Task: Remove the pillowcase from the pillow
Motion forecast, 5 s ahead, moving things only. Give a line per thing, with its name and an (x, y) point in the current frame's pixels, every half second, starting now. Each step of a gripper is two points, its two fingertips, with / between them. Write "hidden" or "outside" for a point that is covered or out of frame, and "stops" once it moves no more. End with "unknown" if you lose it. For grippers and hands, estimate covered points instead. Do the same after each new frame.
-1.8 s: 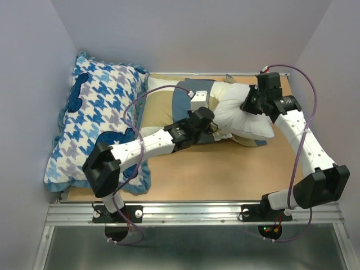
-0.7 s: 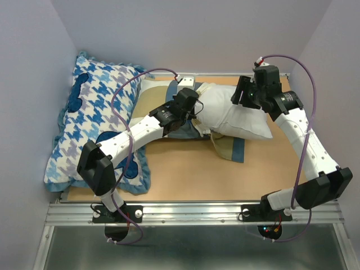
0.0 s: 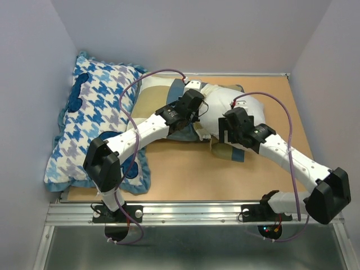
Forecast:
white pillow: (206, 111) (209, 105) (215, 108) (213, 105) (213, 105) (214, 113) (225, 118) (224, 120) (226, 121) (230, 122) (241, 116)
blue, tan and cream pillowcase: (175, 111) (175, 106) (181, 110) (181, 100) (180, 98) (177, 97) (182, 105) (183, 108) (184, 109) (184, 109) (191, 115)
robot's left gripper: (193, 113)/(193, 113) (195, 109)/(200, 111) (189, 85)/(199, 86) (193, 111)/(206, 113) (203, 115)/(209, 116) (158, 97)/(158, 97) (179, 103)/(179, 103) (186, 105)/(186, 105) (194, 102)/(194, 102) (197, 104)/(197, 104) (191, 103)/(202, 106)
robot's right gripper: (223, 135)/(242, 134) (220, 110)/(220, 110) (222, 88)/(222, 88) (230, 95)/(230, 95) (230, 95)/(230, 95) (242, 92)/(242, 92) (253, 93)/(260, 97) (226, 93)/(246, 96) (227, 96)/(248, 99) (211, 130)/(227, 130) (234, 114)/(234, 114)

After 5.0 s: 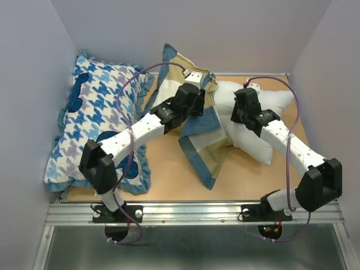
white pillow: (241, 116) (239, 118) (239, 118) (229, 114) (230, 124) (234, 131) (231, 120) (228, 115) (229, 116) (232, 116) (235, 115)
blue, tan and cream pillowcase: (191, 115) (187, 105) (186, 106) (176, 105) (177, 101) (178, 101) (175, 103) (174, 102) (173, 100) (174, 98) (175, 96)
robot's left gripper: (192, 103)/(202, 106) (188, 126)/(205, 130) (208, 129)/(211, 129) (156, 109)/(156, 109) (163, 111)/(163, 111) (172, 119)/(172, 119) (166, 112)/(166, 112) (157, 91)/(157, 91) (154, 94)/(154, 94) (150, 88)/(150, 88) (152, 85)/(152, 85)
robot's right gripper: (234, 114)/(234, 114) (229, 110)/(229, 110) (229, 111)/(229, 111) (239, 94)/(239, 94) (252, 91)/(258, 94) (195, 123)/(214, 120) (213, 118)/(213, 118) (222, 106)/(222, 106) (232, 104)/(232, 104) (237, 97)/(237, 97) (243, 95)/(243, 95)

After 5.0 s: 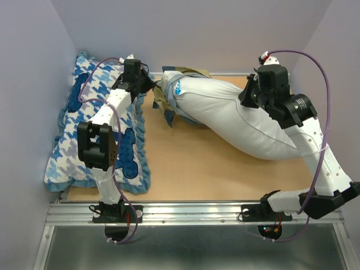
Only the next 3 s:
white pillow: (235, 115) (233, 112) (236, 117) (238, 123) (235, 127) (232, 128) (225, 133)
blue, tan and cream pillowcase: (175, 96) (163, 99) (173, 105) (182, 112) (182, 117) (180, 118) (175, 121)
robot's left gripper: (152, 85)/(152, 85) (143, 89)/(143, 89) (128, 92)/(128, 92) (152, 105)/(152, 105) (153, 111)/(161, 110) (144, 103)/(155, 102) (136, 104)/(147, 103)
robot's right gripper: (243, 95)/(243, 95) (255, 94)/(255, 94) (285, 88)/(285, 88) (250, 88)/(250, 88) (221, 109)/(222, 110) (215, 101)/(230, 106) (234, 100)/(249, 104)

